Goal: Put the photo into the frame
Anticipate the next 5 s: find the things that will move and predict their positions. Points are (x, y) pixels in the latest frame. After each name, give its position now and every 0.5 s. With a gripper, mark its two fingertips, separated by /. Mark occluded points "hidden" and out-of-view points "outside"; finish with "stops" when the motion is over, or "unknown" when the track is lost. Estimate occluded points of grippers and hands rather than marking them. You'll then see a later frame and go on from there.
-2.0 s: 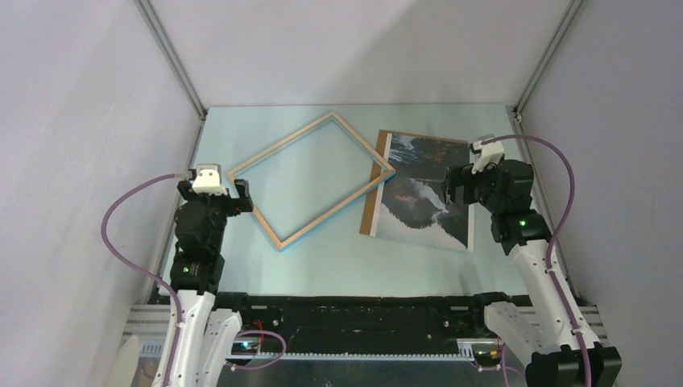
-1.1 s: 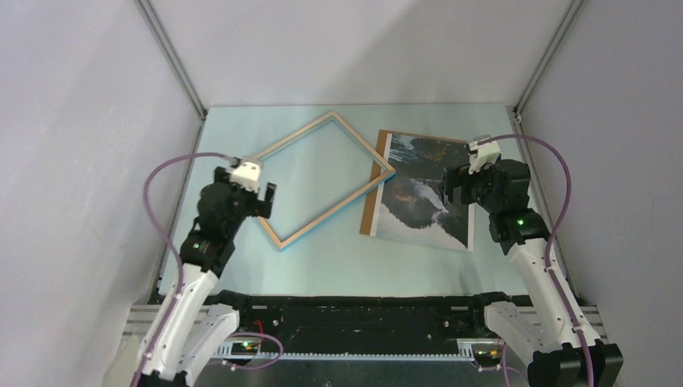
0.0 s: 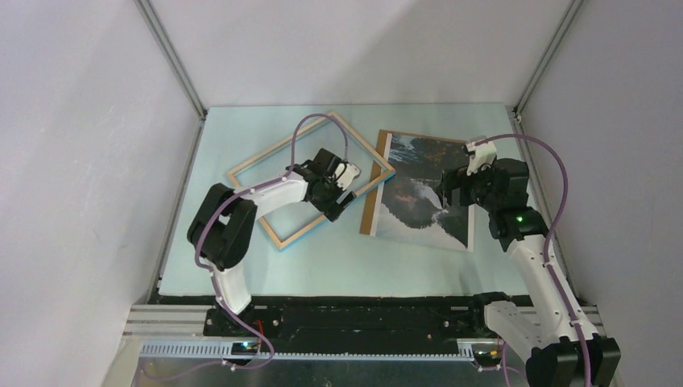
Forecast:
wooden picture frame: (309, 176) (298, 180) (287, 185) (298, 190) stops
robot's left gripper: (320, 200)/(337, 217) (326, 212)/(334, 218) (321, 210)/(324, 210) (339, 208)/(348, 207) (342, 200)/(364, 197) (371, 176)/(394, 181) (378, 186)/(399, 191) (380, 190)/(401, 194) (380, 191)/(401, 195) (384, 192)/(404, 197) (384, 195)/(403, 201)
robot's right gripper: (436, 187)/(465, 177) (437, 187)/(466, 178) (440, 188)/(468, 179) (443, 189)/(472, 183) (460, 194)/(488, 198) (466, 193)/(490, 202) (463, 188)/(484, 197) (459, 179)/(477, 190) (465, 176)/(478, 188) (465, 173)/(472, 180) (464, 179)/(465, 180)

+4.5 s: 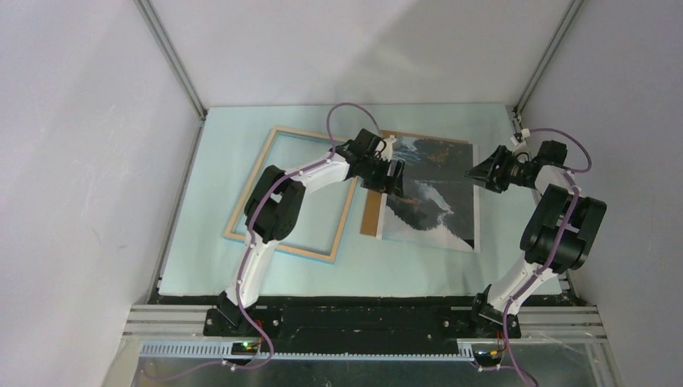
clear pane: (430, 190) (432, 184) (433, 179) (414, 148) (387, 129) (378, 130) (370, 131) (356, 147) (342, 164) (311, 189) (297, 197)
robot's left gripper: (384, 193)/(404, 198) (384, 195)/(403, 202) (371, 177)/(389, 183) (342, 146)/(361, 149) (330, 139)/(343, 138) (336, 144)/(343, 141) (333, 141)/(336, 140) (331, 149)/(331, 149) (298, 169)/(298, 169) (271, 194)/(271, 194) (257, 201)/(257, 201)
robot's right gripper: (465, 173)/(471, 180) (464, 179)/(464, 180) (470, 165)/(470, 165) (457, 145)/(457, 145) (425, 131)/(425, 131) (412, 127)/(412, 127) (408, 139)/(408, 139) (402, 149)/(402, 149) (387, 162)/(398, 163) (359, 175)/(372, 175) (348, 184)/(364, 182)

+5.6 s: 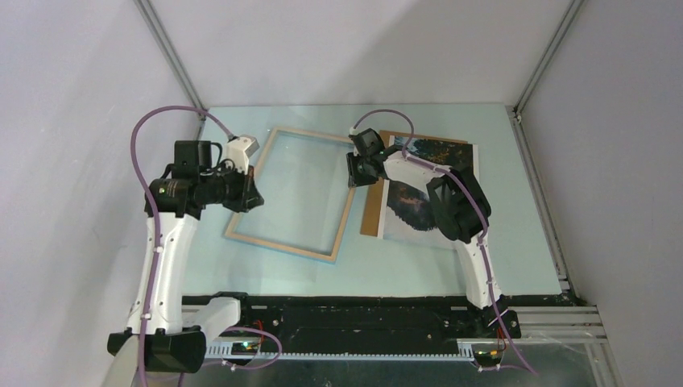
wooden picture frame: (300, 190) (309, 196) (317, 201) (324, 206) stops
clear pane: (297, 196) (305, 192) (314, 188) (318, 185) (320, 187) (324, 189) (326, 194) stops
robot's left gripper: (262, 200)/(262, 200) (281, 183)/(281, 183) (286, 165)/(286, 165) (292, 163)/(292, 163) (295, 168)/(295, 168) (299, 169)/(299, 169) (306, 177)/(306, 177) (308, 180)/(308, 180) stops
robot's right gripper: (352, 185)/(359, 184) (363, 184)/(368, 183) (368, 186)/(373, 185) (373, 189)/(378, 188) (373, 182)/(389, 179) (394, 165)/(410, 163) (396, 174)/(411, 172) stops

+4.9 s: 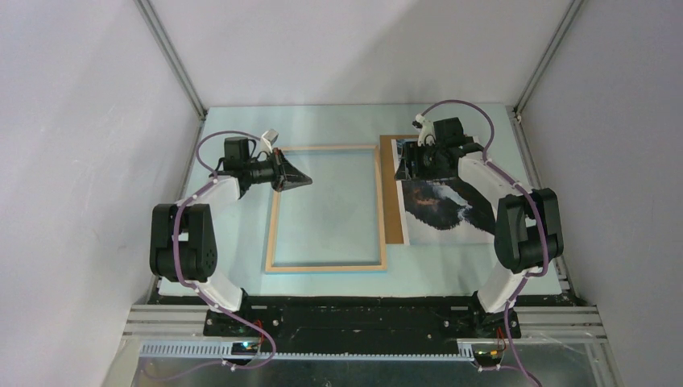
robot's left gripper: (312, 180)/(312, 180) (312, 181)/(312, 181) (311, 183)/(311, 183) (312, 182)/(312, 182) (312, 185)/(312, 185) (312, 187)/(312, 187) (308, 197)/(308, 197) (300, 201)/(300, 201) (303, 201)/(303, 201) (308, 202)/(308, 202) (308, 205)/(308, 205)
robot's right gripper: (396, 178)/(411, 176) (396, 178)/(410, 176) (396, 178)/(410, 176) (396, 179)/(411, 177) (397, 179)/(411, 177) (397, 179)/(411, 177) (397, 180)/(412, 179) (397, 180)/(412, 179) (397, 180)/(411, 179) (396, 181)/(410, 179) (389, 190)/(403, 188)

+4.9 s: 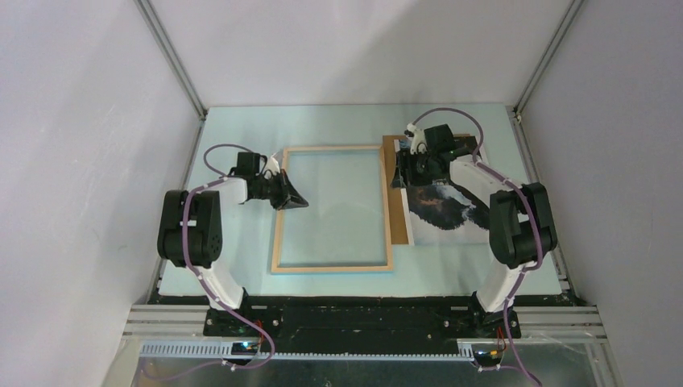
robot's left gripper: (308, 204)/(308, 204) (309, 208)/(309, 208) (310, 209)/(310, 209) (310, 210)/(310, 210) (311, 209)/(311, 209) (315, 203)/(315, 203) (317, 197)/(317, 197) (318, 194)/(318, 194) (318, 194)/(318, 194) (315, 202)/(315, 202) (313, 210)/(313, 210)
robot's right gripper: (392, 186)/(406, 184) (384, 196)/(397, 194) (384, 199)/(392, 198) stops

